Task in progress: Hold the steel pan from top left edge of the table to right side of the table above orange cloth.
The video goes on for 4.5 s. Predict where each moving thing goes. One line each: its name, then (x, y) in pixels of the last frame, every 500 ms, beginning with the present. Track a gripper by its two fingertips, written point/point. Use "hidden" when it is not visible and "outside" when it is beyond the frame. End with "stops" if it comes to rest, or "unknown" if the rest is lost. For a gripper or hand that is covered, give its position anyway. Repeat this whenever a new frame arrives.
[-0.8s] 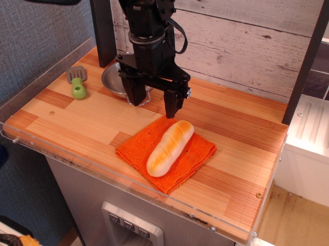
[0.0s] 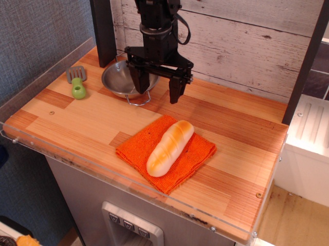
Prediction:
steel pan: (130, 79) (130, 79) (133, 79) (141, 79) (148, 78) (221, 98) (229, 106) (221, 111) (223, 114) (225, 115)
black robot gripper: (142, 93)/(174, 103) (141, 92)/(168, 102) (145, 90)/(165, 98) (155, 83)/(167, 88) (166, 77)/(169, 78) (243, 99)/(249, 101) (252, 112)/(259, 115) (244, 122)/(251, 125) (224, 108)/(249, 116) (176, 84)/(213, 99)

